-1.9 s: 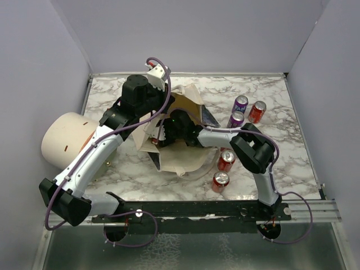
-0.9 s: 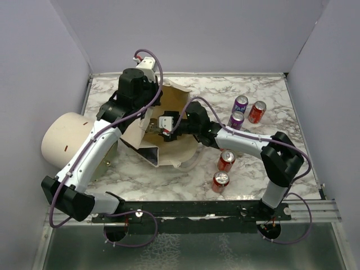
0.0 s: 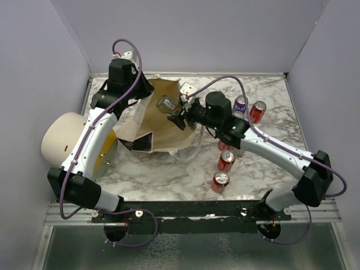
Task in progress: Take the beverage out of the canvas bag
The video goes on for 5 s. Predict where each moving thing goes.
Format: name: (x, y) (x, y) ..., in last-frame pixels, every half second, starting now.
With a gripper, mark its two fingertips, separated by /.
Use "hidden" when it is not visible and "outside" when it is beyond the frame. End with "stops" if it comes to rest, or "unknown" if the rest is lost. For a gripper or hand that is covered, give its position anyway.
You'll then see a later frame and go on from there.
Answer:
cream canvas tote bag: (158, 118) (158, 114) (158, 116) (159, 120) (155, 115) (147, 110) (147, 107) stops
clear glass bottle: (174, 109) (187, 105) (192, 109) (177, 105) (169, 95) (159, 80) (165, 67) (191, 88) (196, 98) (198, 100) (199, 102)
robot's left gripper: (152, 88)/(152, 87) (149, 87)/(151, 87) (139, 83)/(158, 79) (146, 74)/(166, 74) (139, 74)/(159, 72) (129, 86)/(148, 83) (135, 83)/(154, 80) (149, 67)/(165, 67) (173, 77)/(184, 72) (186, 93)/(199, 88) (192, 99)/(204, 95)
robot's right gripper: (168, 116)/(176, 104) (182, 108)/(193, 99) (186, 110)/(199, 102) (172, 106)/(183, 98) (157, 90)/(168, 83) (148, 82)/(160, 77) (156, 64)/(169, 58) (185, 92)/(198, 83) (191, 104)/(203, 94) stops

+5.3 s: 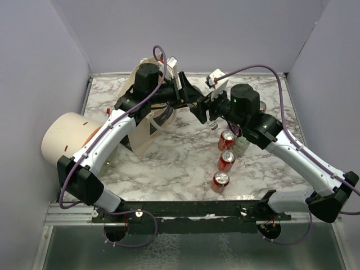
clear glass bottle: (201, 104) (202, 105) (197, 97) (192, 87) (188, 85) (186, 84) (186, 83) (186, 82) (186, 83) (207, 86) (244, 92)
robot's left gripper: (196, 102)/(205, 98) (196, 105)/(205, 99) (186, 89)/(192, 79) (182, 83)/(182, 72) (177, 83)/(175, 71) (177, 83)/(174, 70) (177, 83)/(174, 70) (177, 83)/(174, 70) (177, 84)/(174, 68) (176, 90)/(176, 73) (167, 77)/(170, 62)
robot's right gripper: (191, 108)/(203, 98) (189, 105)/(207, 90) (202, 98)/(223, 94) (209, 87)/(220, 96) (191, 85)/(199, 92) (181, 79)/(188, 89) (180, 77)/(185, 88) (179, 75)/(183, 83) (179, 76)/(183, 83) (194, 80)/(200, 85) (239, 86)/(256, 87)

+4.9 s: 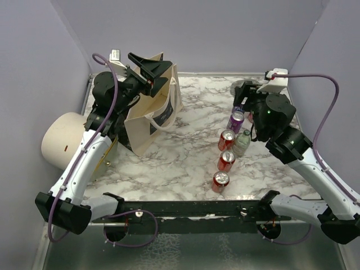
clear glass bottle: (244, 92) hidden hidden hidden (263, 125) stops
robot's left gripper: (166, 77)/(170, 62) (166, 63)/(173, 50) (162, 60)/(169, 49) (162, 63)/(169, 51) (161, 65)/(168, 54) (145, 64)/(159, 56) (84, 68)/(108, 60) (91, 70)/(115, 61) (93, 71)/(116, 62) stops
robot's right gripper: (240, 86)/(257, 87) (274, 101)/(289, 105) (261, 129)/(274, 133) (259, 126)/(275, 132) (261, 118)/(281, 126) (261, 84)/(286, 86) (291, 86)/(318, 84) (285, 83)/(312, 88) (285, 87)/(313, 91) (283, 87)/(311, 90) (281, 87)/(309, 90)

